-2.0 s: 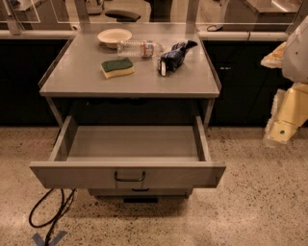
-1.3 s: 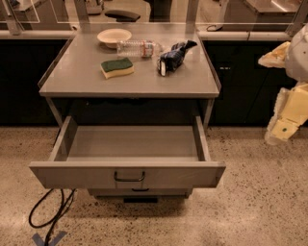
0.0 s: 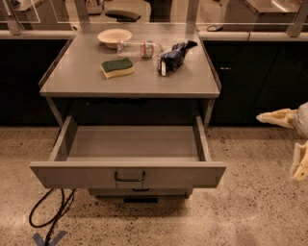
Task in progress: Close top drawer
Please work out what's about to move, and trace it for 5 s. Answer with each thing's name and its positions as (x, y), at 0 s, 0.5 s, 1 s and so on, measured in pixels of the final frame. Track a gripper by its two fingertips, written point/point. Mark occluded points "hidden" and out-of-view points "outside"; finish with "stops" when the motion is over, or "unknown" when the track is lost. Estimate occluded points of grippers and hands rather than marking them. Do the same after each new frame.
robot gripper: (257, 117)/(295, 178) (257, 117)/(294, 178) (268, 121)/(301, 190) (276, 139)/(301, 213) (281, 147)/(303, 221) (264, 174)/(289, 239) (243, 205)/(269, 244) (237, 211)/(262, 244) (221, 208)/(248, 244) (203, 203)/(231, 244) (189, 197)/(221, 244)

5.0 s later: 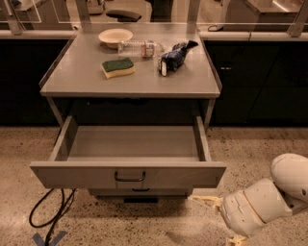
gray drawer with black handle: (129, 153) (129, 153) (130, 150) (131, 145) (132, 140) (132, 135) (132, 130) (133, 126) (134, 122) (134, 120) (134, 119)
robot gripper: (189, 197)/(221, 244) (191, 177)/(219, 240) (193, 168)/(216, 233) (194, 166)/(212, 225) (196, 163)/(207, 218) (183, 152)/(197, 205) (169, 141)/(183, 195) (164, 135)/(176, 186) (162, 132)/(172, 181) (161, 129)/(169, 177) (159, 124)/(166, 172)

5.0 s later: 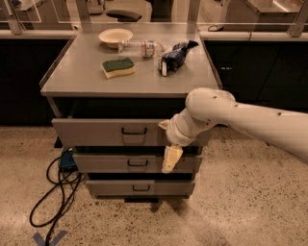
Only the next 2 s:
robot gripper: (159, 124)/(166, 172) (159, 123)/(166, 174) (160, 122)/(166, 175) (163, 133)/(167, 190) (164, 131)/(167, 185)

